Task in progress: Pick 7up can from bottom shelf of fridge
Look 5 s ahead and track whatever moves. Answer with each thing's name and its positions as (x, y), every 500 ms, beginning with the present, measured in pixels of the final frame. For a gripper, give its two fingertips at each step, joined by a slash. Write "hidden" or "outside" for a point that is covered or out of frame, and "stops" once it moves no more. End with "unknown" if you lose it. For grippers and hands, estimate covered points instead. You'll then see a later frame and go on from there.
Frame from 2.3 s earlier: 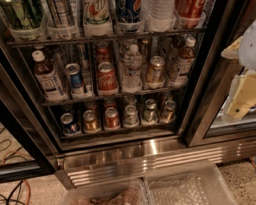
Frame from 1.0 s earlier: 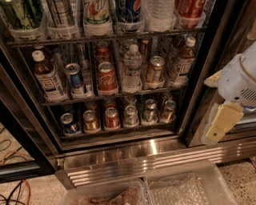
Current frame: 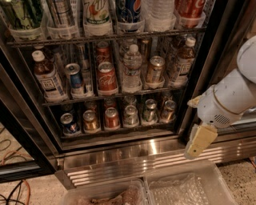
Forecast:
gripper with yellow fingers: (188, 157)/(188, 103) (181, 160)/(184, 109) (168, 169)/(174, 123) (154, 174)/(169, 131) (145, 173)/(165, 132) (138, 169)/(160, 131) (131, 166)/(154, 131) (123, 164)/(147, 132) (116, 164)/(142, 132) (114, 159)/(144, 131) (112, 153)/(146, 131)

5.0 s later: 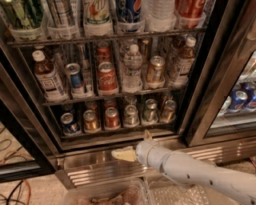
gripper with yellow fingers: (112, 153)/(146, 131) (111, 152)/(145, 130) (110, 151)/(143, 129) (108, 148)/(142, 128) (106, 145)/(141, 126) (108, 139)/(144, 124) (111, 133)/(142, 121) (115, 130)/(140, 120) (115, 128)/(142, 119) (118, 123)/(142, 116) (119, 119)/(140, 113)

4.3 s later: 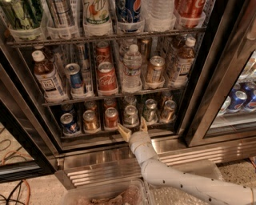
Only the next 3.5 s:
gripper with yellow fingers: (118, 124)/(143, 117) (119, 120)/(140, 114) (120, 117)/(139, 112) (121, 115)/(138, 111) (121, 115)/(138, 111) (120, 114)/(138, 110) (117, 114)/(135, 108) (116, 118)/(135, 109)

